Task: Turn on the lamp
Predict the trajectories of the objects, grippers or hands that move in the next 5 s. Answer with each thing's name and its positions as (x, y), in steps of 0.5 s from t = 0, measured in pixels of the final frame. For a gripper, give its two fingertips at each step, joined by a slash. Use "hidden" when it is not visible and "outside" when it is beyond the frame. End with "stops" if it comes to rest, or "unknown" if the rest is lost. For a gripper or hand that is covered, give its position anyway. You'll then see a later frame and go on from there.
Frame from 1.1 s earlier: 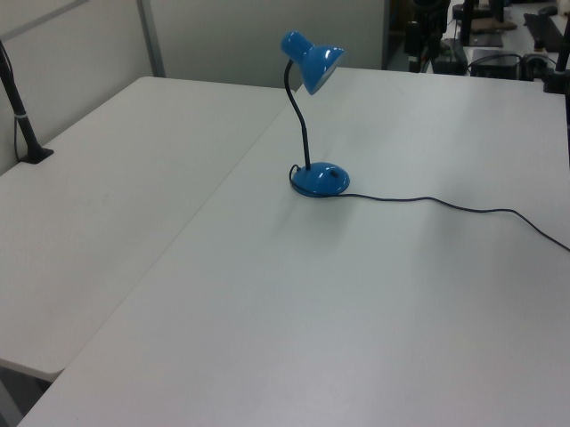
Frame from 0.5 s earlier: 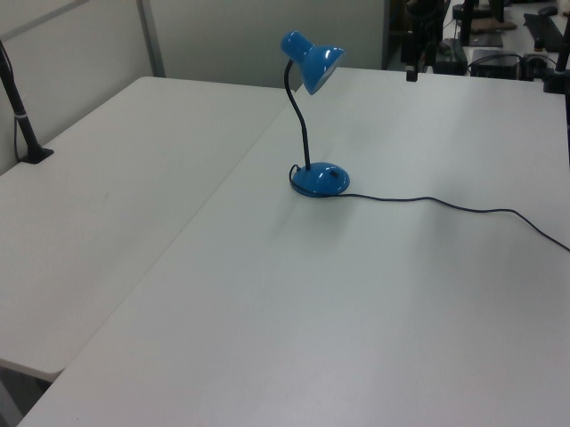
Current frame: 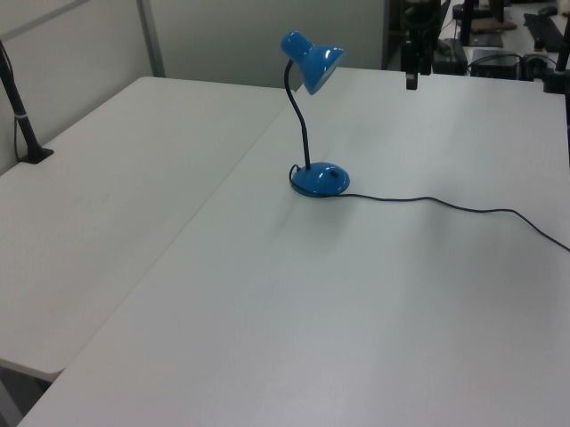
gripper: (426, 74)/(412, 89) (396, 108)/(396, 108) (370, 144)/(370, 144) (345, 160)/(345, 160) (333, 167)/(333, 167) (329, 175)/(329, 175) (326, 174)/(326, 174) (322, 166)/(322, 166) (326, 166)/(326, 166) (329, 169)/(329, 169) (329, 170)/(329, 170)

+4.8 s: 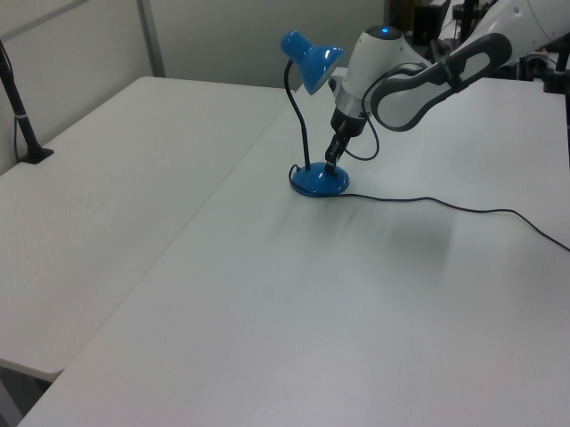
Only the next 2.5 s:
gripper: (329, 170)/(329, 170) (329, 170)/(329, 170) (329, 171)/(328, 171) (329, 170)/(328, 170) (374, 137)/(374, 138) (434, 91)/(427, 102)

